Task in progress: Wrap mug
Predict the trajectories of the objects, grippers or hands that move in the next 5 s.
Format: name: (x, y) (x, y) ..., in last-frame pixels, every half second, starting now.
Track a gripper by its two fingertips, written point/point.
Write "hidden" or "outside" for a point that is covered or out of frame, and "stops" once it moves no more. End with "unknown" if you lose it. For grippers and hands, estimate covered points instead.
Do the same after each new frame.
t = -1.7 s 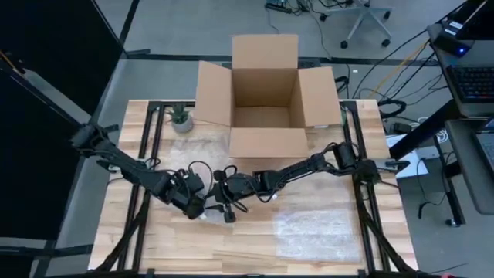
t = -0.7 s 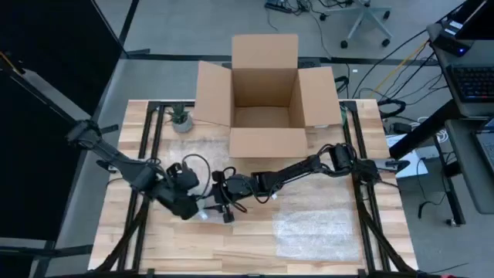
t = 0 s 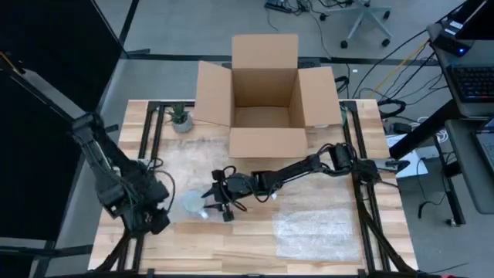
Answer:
left gripper: (163, 219)/(169, 208) (173, 220)/(181, 208) (185, 217)/(192, 204) (190, 215)/(194, 207) (191, 213)/(193, 209) (194, 211)/(197, 207) (195, 210)/(198, 203) (191, 207)/(196, 195) (179, 193)/(185, 179) (188, 199)/(195, 185) (196, 201)/(203, 190)
right gripper: (201, 197)/(203, 207) (201, 196)/(203, 207) (203, 197)/(204, 207) (201, 196)/(203, 207) (199, 194)/(202, 205) (199, 190)/(202, 200) (201, 187)/(203, 198) stops

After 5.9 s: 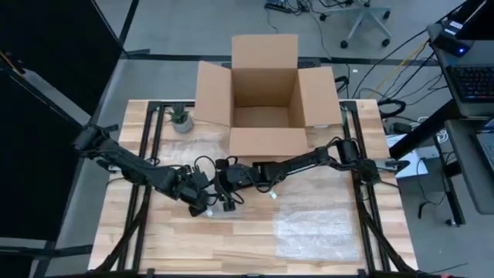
left gripper: (208, 203)/(213, 194) (208, 204)/(210, 200) (204, 198)/(205, 195) (204, 199)/(206, 196) (205, 200)/(207, 197) (205, 200)/(208, 196) (205, 198)/(208, 195) (203, 198)/(208, 193) (199, 199)/(205, 191) stops
right gripper: (205, 185)/(207, 195) (201, 187)/(204, 198) (201, 188)/(204, 198) (202, 188)/(204, 198) (202, 188)/(204, 198) (202, 189)/(204, 199) stops

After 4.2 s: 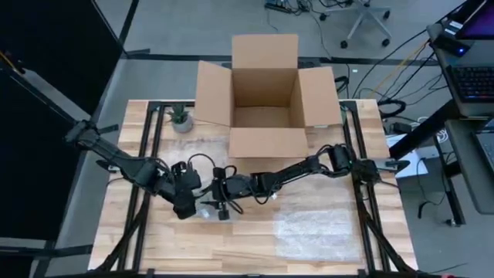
left gripper: (196, 199)/(203, 191) (198, 200)/(204, 191) (200, 201)/(206, 191) (200, 201)/(206, 191) (198, 199)/(203, 192) (195, 197)/(198, 194) (196, 196)/(198, 193) (203, 200)/(205, 197) (207, 202)/(209, 198) stops

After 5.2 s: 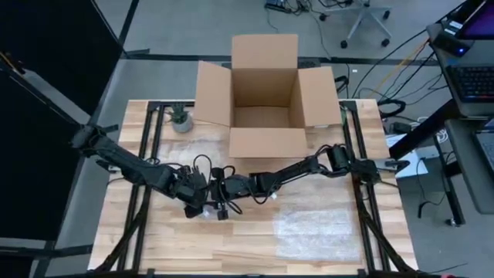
left gripper: (207, 201)/(211, 194) (198, 195)/(203, 187) (185, 182)/(190, 172) (188, 170)/(191, 160) (191, 159)/(193, 147) (193, 149)/(194, 137) (192, 149)/(192, 141) (192, 149)/(193, 144) (191, 151)/(191, 148) (191, 156)/(191, 152) (195, 164)/(195, 161)

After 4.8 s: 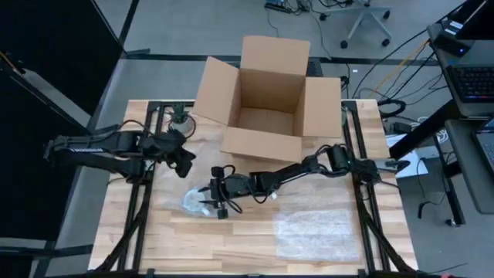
bubble wrap sheet: (191, 180) (194, 185) (195, 191) (196, 195) stops
left gripper: (195, 158)/(195, 155) (194, 172)/(195, 170) (197, 193)/(197, 191) (198, 201)/(200, 198) (198, 202)/(200, 199) (198, 202)/(200, 199) (198, 202)/(200, 199) (198, 202)/(200, 199) (199, 203)/(200, 199) (193, 197)/(195, 192) (177, 192)/(182, 183)
right gripper: (198, 191)/(198, 202) (198, 191)/(198, 202) (198, 191)/(199, 202) (201, 190)/(201, 201) (213, 186)/(214, 197) (227, 176)/(228, 187) (216, 172)/(216, 183) (209, 187)/(209, 198) (205, 194)/(206, 205) (203, 197)/(205, 208) (203, 198)/(205, 208)

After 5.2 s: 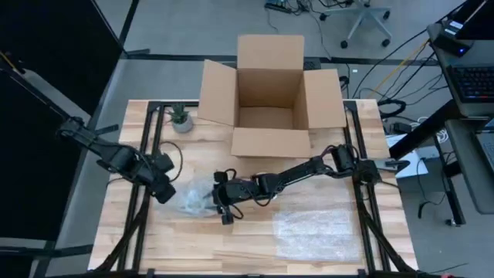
left gripper: (170, 191)/(176, 180) (169, 199)/(177, 188) (181, 202)/(186, 194) (186, 203)/(190, 196) (190, 204)/(194, 197) (193, 205)/(196, 198) (193, 205)/(196, 199) (194, 207)/(197, 200) (194, 208)/(198, 201) stops

